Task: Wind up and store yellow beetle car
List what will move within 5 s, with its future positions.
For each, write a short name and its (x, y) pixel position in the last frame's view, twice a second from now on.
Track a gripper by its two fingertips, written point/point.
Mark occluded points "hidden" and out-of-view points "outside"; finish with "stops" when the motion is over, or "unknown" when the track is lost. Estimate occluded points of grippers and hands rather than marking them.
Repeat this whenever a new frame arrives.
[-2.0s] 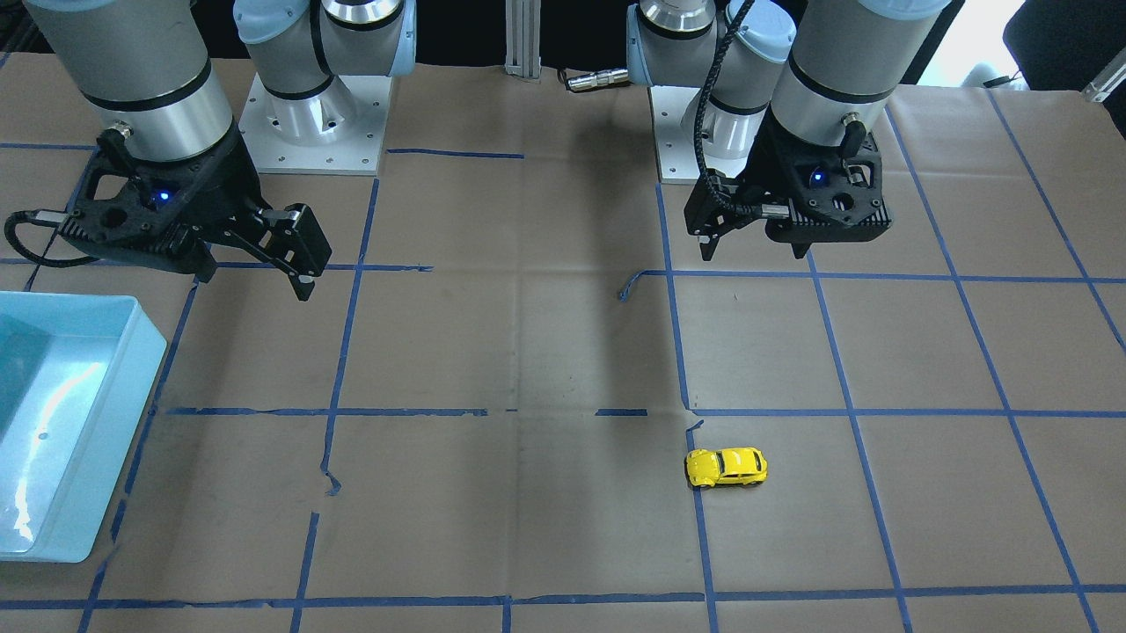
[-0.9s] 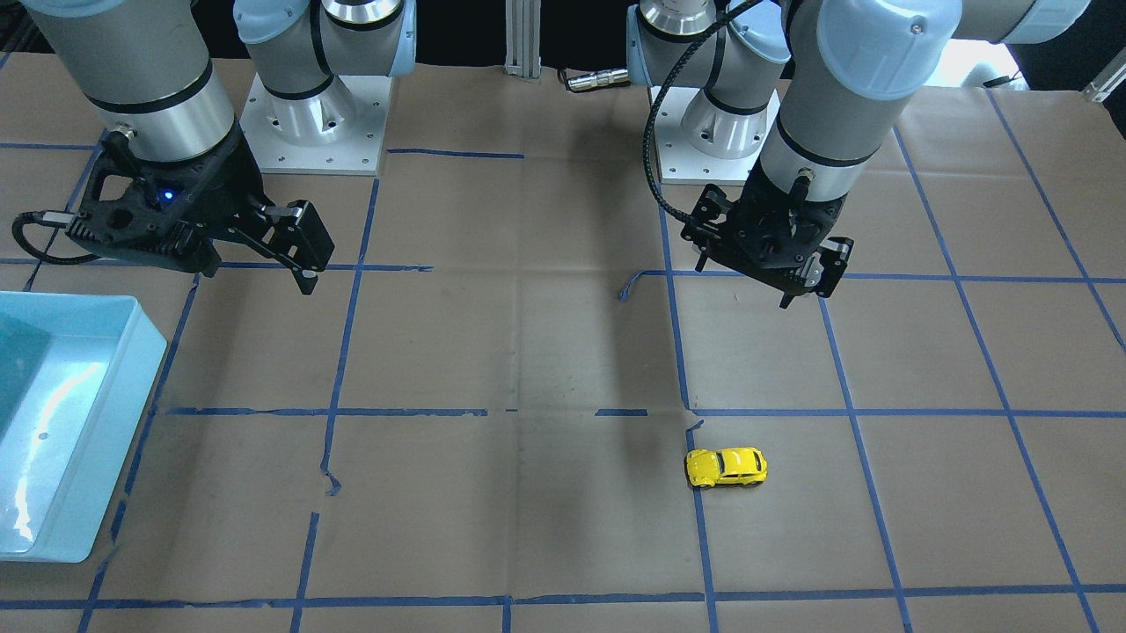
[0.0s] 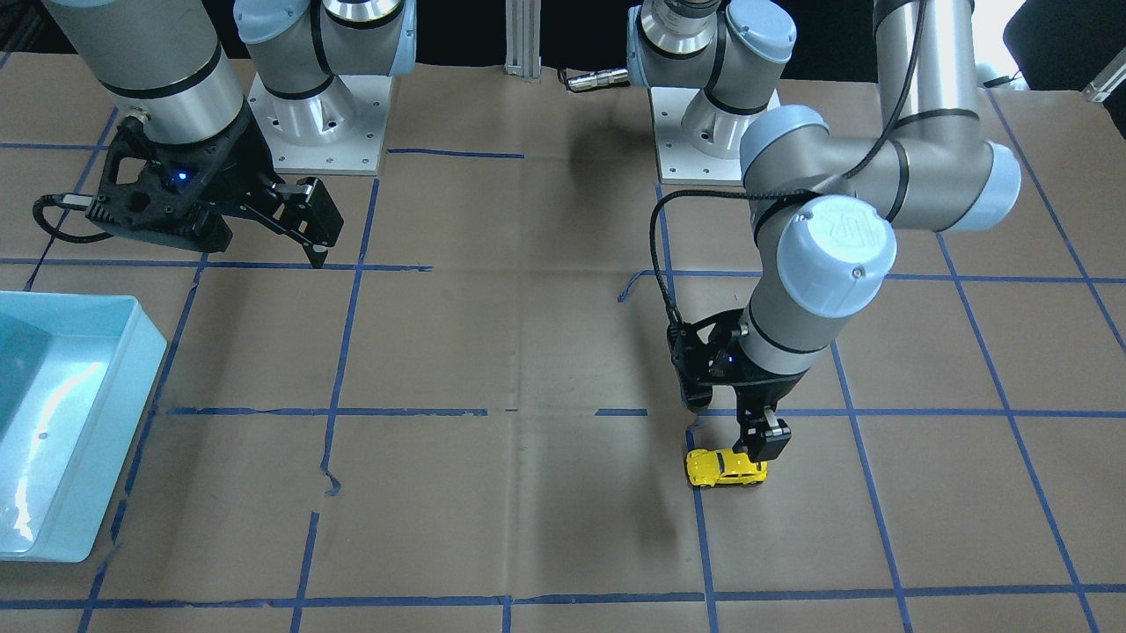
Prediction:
yellow beetle toy car: (727, 468) (727, 468) (727, 468) (727, 468) (727, 469) (725, 469) (709, 469) (704, 470) (713, 471) (722, 471) (727, 471)
robot's left gripper: (739, 443)/(717, 377) (740, 488)/(727, 422) (738, 494)/(727, 431) (737, 493)/(726, 433) (733, 482)/(727, 446) (728, 478)/(723, 449) (703, 478)/(699, 449) (706, 479)/(702, 450) (713, 480)/(708, 451) (728, 482)/(723, 453) (733, 483)/(729, 453)
robot's right gripper: (318, 261)/(230, 245) (319, 263)/(232, 247) (319, 267)/(231, 251) (318, 268)/(230, 252) (318, 270)/(229, 254) (316, 271)/(228, 255) (307, 279)/(216, 263) stops

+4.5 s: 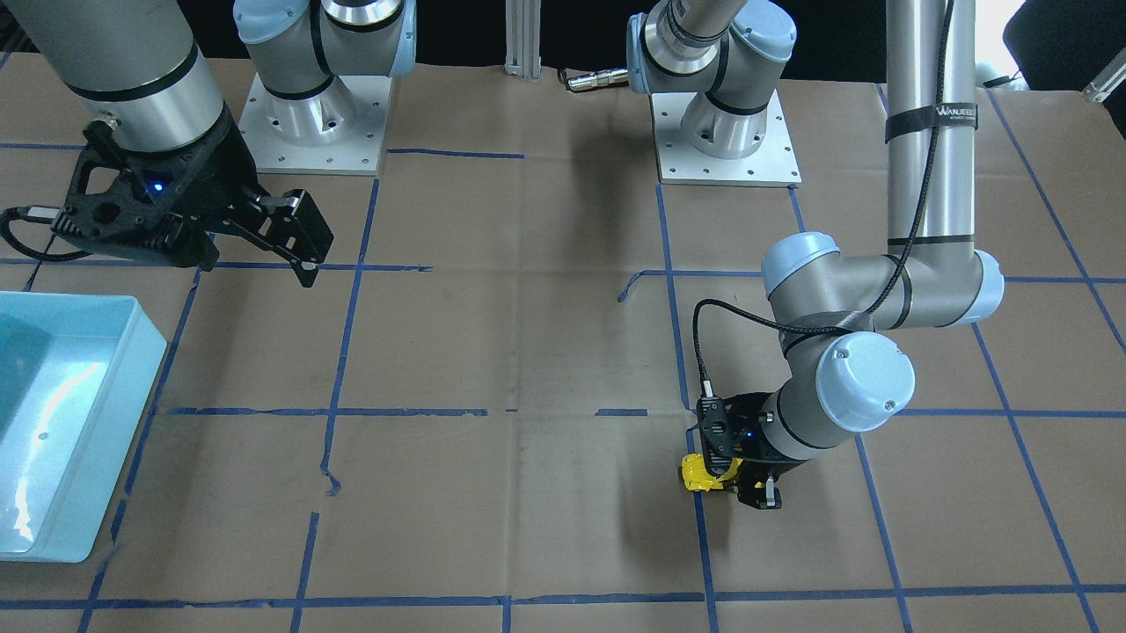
yellow beetle toy car: (721, 471) (727, 471) (732, 471) (739, 470) (746, 469) (753, 469) (762, 469) (771, 469) (779, 469) (787, 469) (793, 469)
robot's left gripper: (727, 482)/(722, 453) (733, 483)/(728, 453) (735, 483)/(730, 453) (744, 480)/(740, 451) (752, 480)/(747, 451) (760, 480)/(755, 451) (768, 480)/(763, 451) (778, 481)/(773, 452) (783, 481)/(778, 452) (794, 481)/(789, 452) (801, 481)/(796, 452)

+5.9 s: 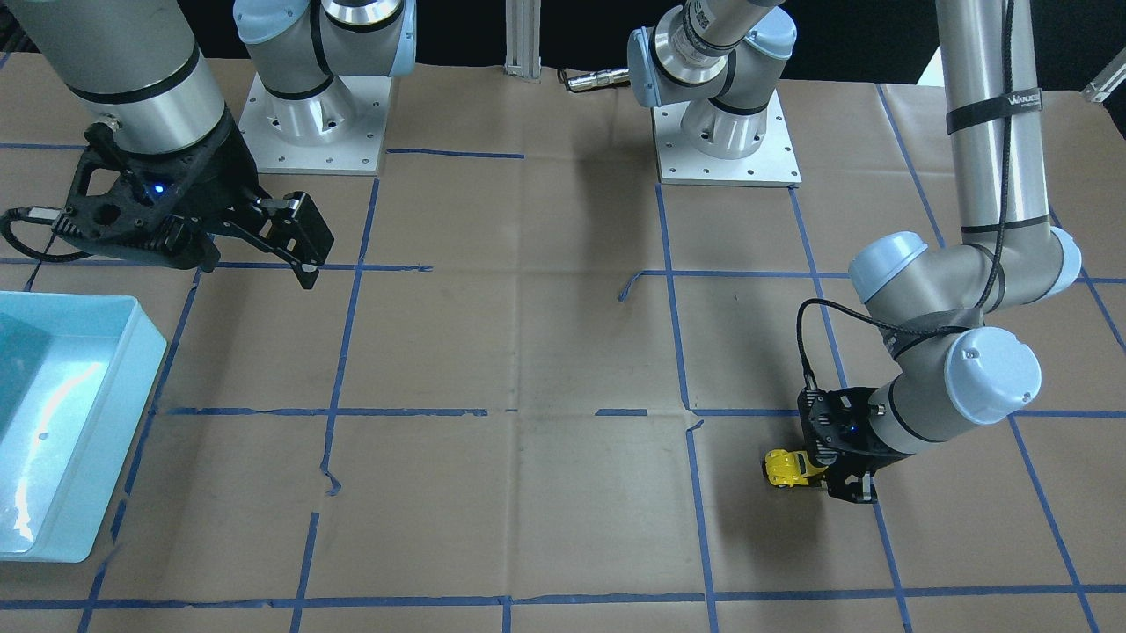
yellow beetle toy car: (804, 468) (808, 467) (814, 466) (824, 465) (834, 464) (841, 465) (849, 466) (856, 465) (864, 464) (780, 465) (693, 467)
robot's left gripper: (811, 478)/(805, 449) (813, 476)/(808, 447) (818, 477)/(813, 449) (836, 476)/(831, 448) (840, 476)/(834, 448) (846, 477)/(840, 449) (857, 477)/(850, 449) (861, 478)/(854, 450) (869, 476)/(862, 448) (874, 479)/(863, 443) (876, 474)/(845, 409)

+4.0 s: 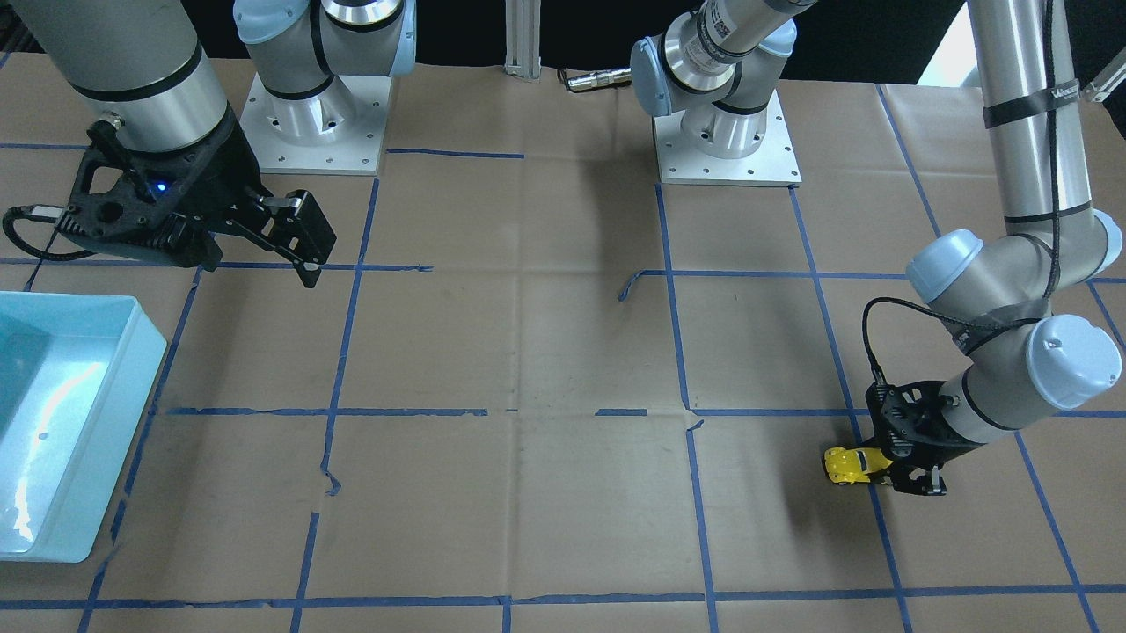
yellow beetle toy car: (864, 464) (777, 465) (690, 467) (599, 469) (479, 475) (372, 480) stops
robot's left gripper: (870, 476)/(862, 448) (874, 479)/(863, 442) (874, 471)/(842, 407) (819, 392)/(755, 343) (810, 277)/(728, 262) (807, 225)/(727, 217) (809, 213)/(729, 208) stops
robot's right gripper: (310, 279)/(220, 264) (310, 280)/(220, 264) (310, 280)/(220, 264) (309, 284)/(218, 269) (312, 284)/(220, 271) (324, 274)/(229, 292) (329, 304)/(257, 362) (309, 338)/(272, 414) (339, 414)/(324, 490) (359, 437)/(351, 508) (372, 427)/(367, 494)

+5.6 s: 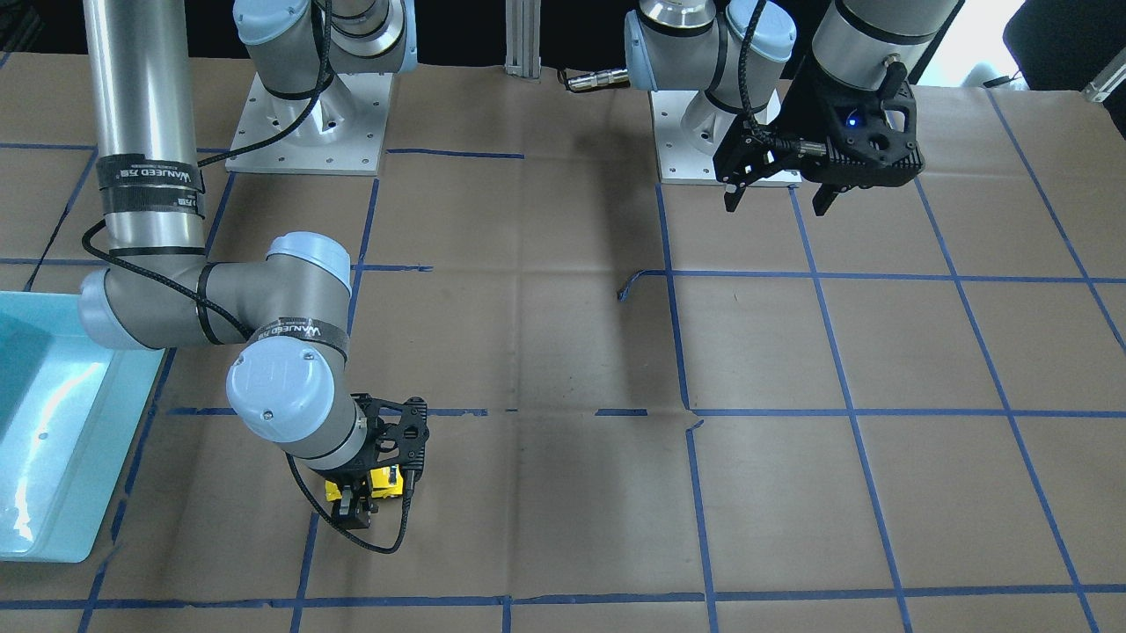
yellow beetle toy car: (366, 480) (337, 480) (308, 480) (194, 469) (78, 443) (2, 414) (23, 419) (43, 424) (58, 427) stops
robot's right gripper: (376, 439)/(369, 506) (365, 467)/(361, 502) (330, 466)/(323, 499) (191, 450)/(163, 484) (66, 434)/(24, 456) outside outside (31, 417)/(0, 414) (43, 409)/outside outside outside

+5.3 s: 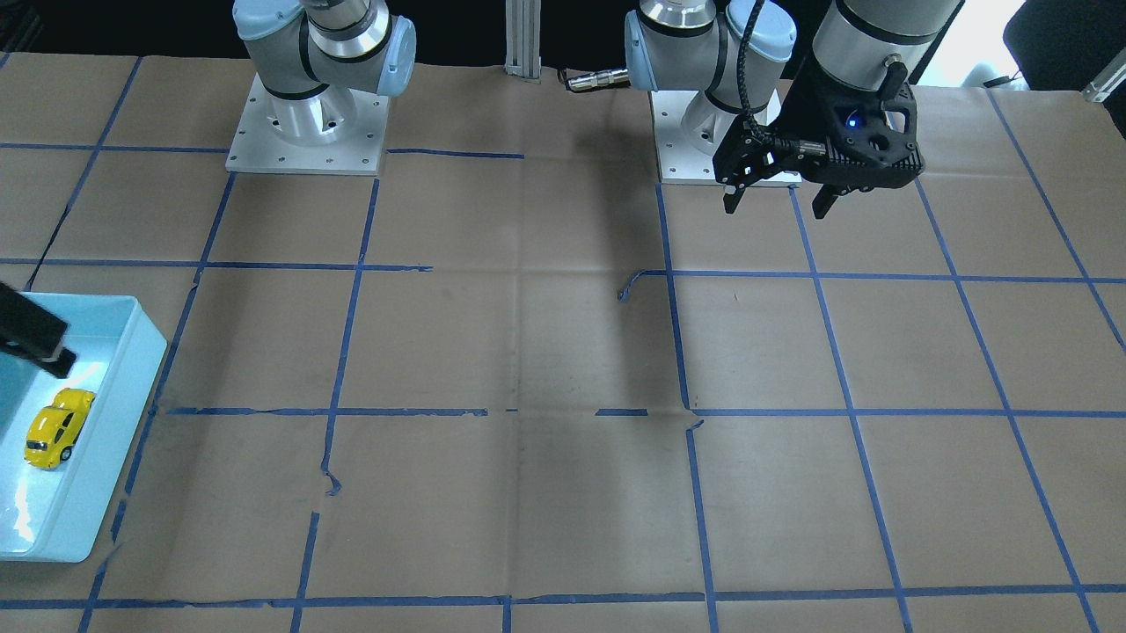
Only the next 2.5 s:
robot's right gripper: (48, 369)/outside (238, 345)/(135, 339) (282, 280)/(184, 279) (290, 242)/(194, 241) (300, 234)/(207, 233) (300, 235)/(206, 233)

